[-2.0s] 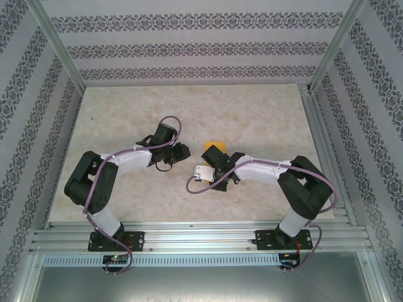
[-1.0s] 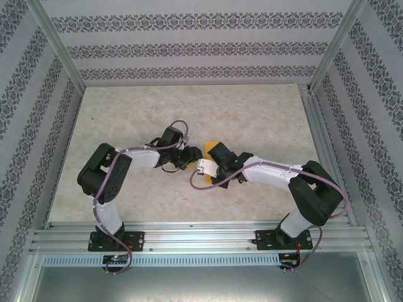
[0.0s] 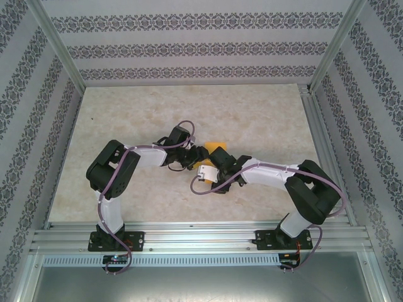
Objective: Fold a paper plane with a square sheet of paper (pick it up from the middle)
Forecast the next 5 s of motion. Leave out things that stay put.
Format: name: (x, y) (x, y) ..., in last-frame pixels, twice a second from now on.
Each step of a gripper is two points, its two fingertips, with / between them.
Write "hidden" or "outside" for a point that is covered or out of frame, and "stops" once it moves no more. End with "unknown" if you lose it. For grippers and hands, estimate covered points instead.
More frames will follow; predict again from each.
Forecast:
orange paper sheet: (215, 163) (215, 163) (216, 163) (216, 162) (215, 161) (210, 163) (204, 164) (205, 164) (210, 163) stops
robot's left gripper: (202, 164)/(209, 159) (203, 163)/(210, 158) (203, 162)/(210, 157) (201, 159)/(208, 153) (186, 143)/(193, 137) (182, 142)/(190, 137) (173, 137)/(181, 132) (184, 146)/(192, 141) (196, 158)/(202, 155) (205, 162)/(210, 159) (205, 162)/(210, 160)
robot's right gripper: (214, 188)/(216, 178) (213, 182)/(214, 176) (213, 177)/(213, 177) (215, 171)/(215, 171) (212, 167)/(212, 167) (215, 156)/(215, 156) (202, 157)/(202, 157) (209, 173)/(209, 173) (211, 171)/(211, 171) stops

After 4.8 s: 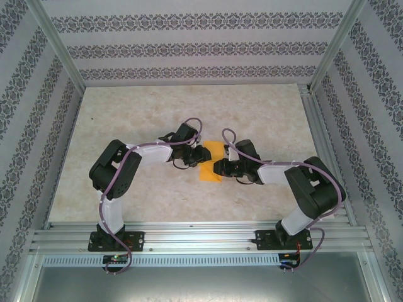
robot's left gripper: (205, 163)/(210, 160) (206, 161)/(211, 158) (207, 158)/(213, 155) (207, 158)/(213, 156) (207, 159)/(213, 156) (206, 156)/(214, 152) stops

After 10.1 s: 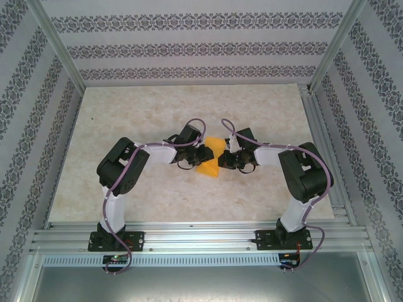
robot's right gripper: (218, 165)/(218, 165) (218, 165)/(218, 165) (218, 165)/(218, 165) (218, 160)/(220, 161) (213, 169)/(213, 169) (215, 173)/(215, 173) (216, 175)/(216, 175) (214, 173)/(214, 173) (216, 177)/(216, 177) (218, 181)/(219, 181) (216, 173)/(216, 173)

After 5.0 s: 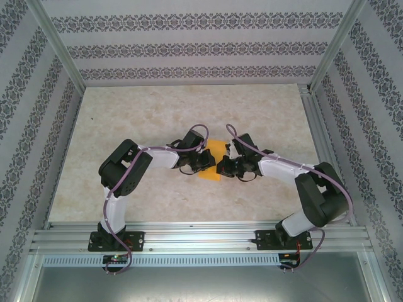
robot's left gripper: (214, 166)/(215, 165) (213, 166)/(215, 165) (211, 162)/(212, 161) (207, 157)/(209, 156) (201, 150)/(204, 149) (214, 161)/(215, 160) (212, 164)/(213, 164) stops
robot's right gripper: (216, 173)/(216, 173) (216, 177)/(216, 177) (216, 178)/(216, 178) (215, 177)/(215, 177) (215, 177)/(215, 177) (215, 177)/(215, 177) (215, 177)/(215, 177) (212, 171)/(212, 171) (212, 173)/(212, 173) (216, 178)/(216, 178) (223, 184)/(223, 184)

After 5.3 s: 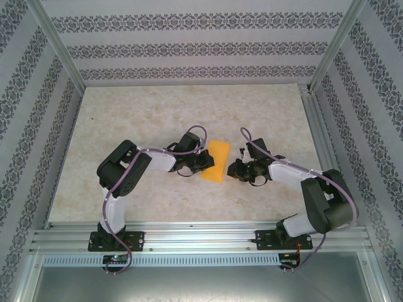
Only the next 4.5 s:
orange paper sheet: (215, 161) (215, 161) (215, 161) (215, 161) (215, 161) (215, 161) (213, 161) (214, 160) (217, 157) (221, 154)
robot's left gripper: (213, 165)/(214, 165) (214, 164)/(215, 163) (213, 164)/(214, 164) (213, 165)/(214, 164) (213, 165)/(214, 164) (213, 165)/(214, 164) (213, 165)/(214, 164) (213, 165)/(214, 164) (213, 164)/(214, 164) (207, 150)/(210, 148)
robot's right gripper: (227, 175)/(230, 176) (223, 165)/(227, 168) (223, 166)/(227, 168) (220, 163)/(225, 166) (219, 163)/(226, 167) (220, 164)/(225, 167) (219, 164)/(223, 166) (220, 165)/(222, 166) (221, 166)/(221, 166) (228, 157)/(228, 157)

